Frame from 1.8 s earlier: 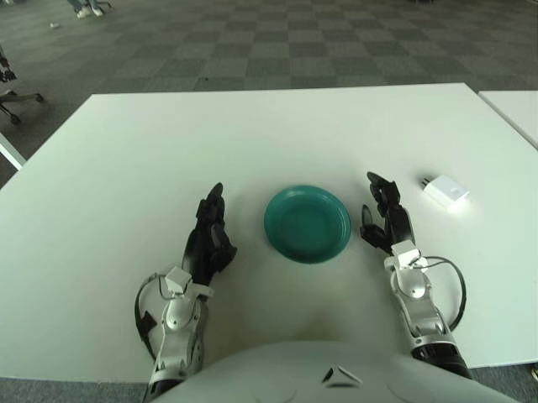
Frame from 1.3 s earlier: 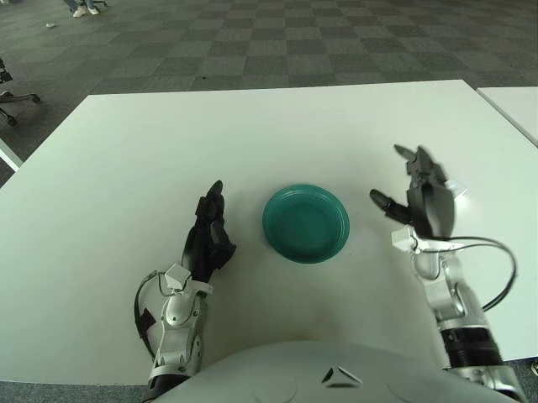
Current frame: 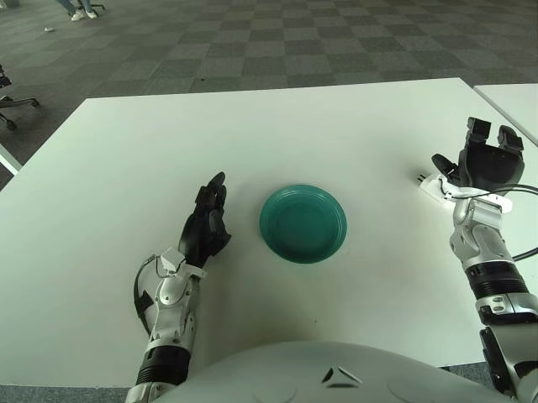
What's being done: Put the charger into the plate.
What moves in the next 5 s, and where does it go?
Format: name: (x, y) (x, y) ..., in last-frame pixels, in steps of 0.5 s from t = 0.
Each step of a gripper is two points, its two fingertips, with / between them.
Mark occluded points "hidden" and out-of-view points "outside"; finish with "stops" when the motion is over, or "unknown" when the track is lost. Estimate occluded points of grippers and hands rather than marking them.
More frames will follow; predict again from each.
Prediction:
right gripper: (434, 156)/(471, 120) (425, 160)/(461, 125) (420, 171)/(453, 143) (416, 173)/(448, 148) (412, 175)/(442, 152) (410, 177)/(439, 156) (411, 178)/(441, 157) (413, 179)/(444, 158) (413, 182)/(444, 160) (413, 184)/(443, 162) (414, 186)/(439, 171)

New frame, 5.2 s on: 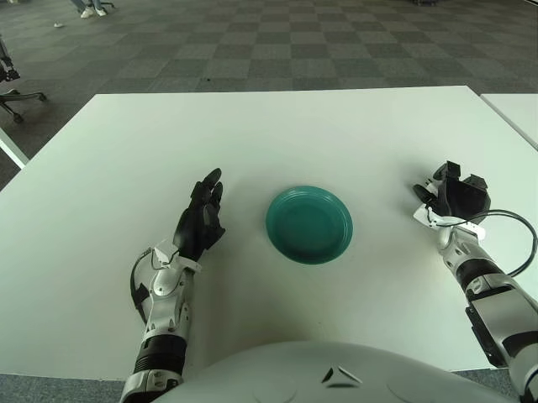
white charger: (449, 193) (461, 198) (467, 201) (469, 191) (456, 168) (410, 144) (367, 150) (326, 175) (296, 203) (298, 216) (300, 219)
left gripper: (208, 206)/(219, 170) (208, 205)/(219, 169) (208, 203)/(219, 168) (204, 201)/(214, 166) (203, 198)/(214, 164) (200, 196)/(211, 164) (199, 196)/(211, 163) (200, 196)/(211, 163) (206, 199)/(215, 163) (213, 201)/(221, 165) (217, 203)/(224, 167)
right gripper: (414, 187)/(436, 175) (430, 191)/(446, 186) (439, 194)/(452, 191) (437, 186)/(452, 179) (422, 165)/(438, 154) (378, 151)/(388, 132) (338, 163)/(344, 144) (302, 193)/(303, 173) (275, 225)/(273, 205) (282, 240)/(274, 218) (284, 242)/(277, 220)

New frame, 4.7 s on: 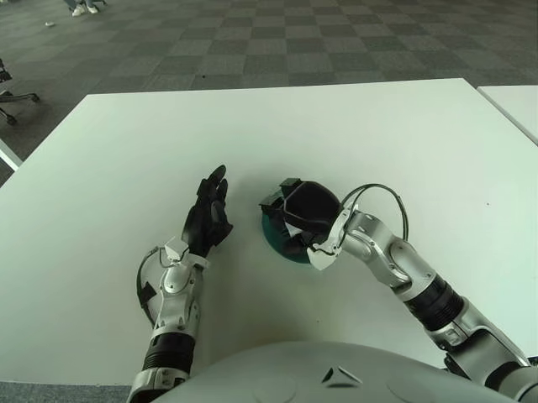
left gripper: (216, 202)/(224, 166) (217, 203)/(225, 167) (219, 204)/(226, 167) (219, 206)/(227, 168) (219, 208)/(227, 169) (218, 209)/(226, 171) (217, 214)/(225, 175) (216, 219)/(225, 178) (213, 222)/(223, 180) (212, 225)/(222, 182) (211, 228)/(221, 185)
right gripper: (284, 246)/(274, 223) (285, 239)/(278, 218) (283, 233)/(274, 207) (286, 239)/(263, 193) (288, 239)/(255, 178) (299, 214)/(281, 152) (363, 181)/(377, 124) (396, 192)/(407, 140) (406, 209)/(411, 165) (404, 213)/(405, 173) (400, 213)/(399, 175)

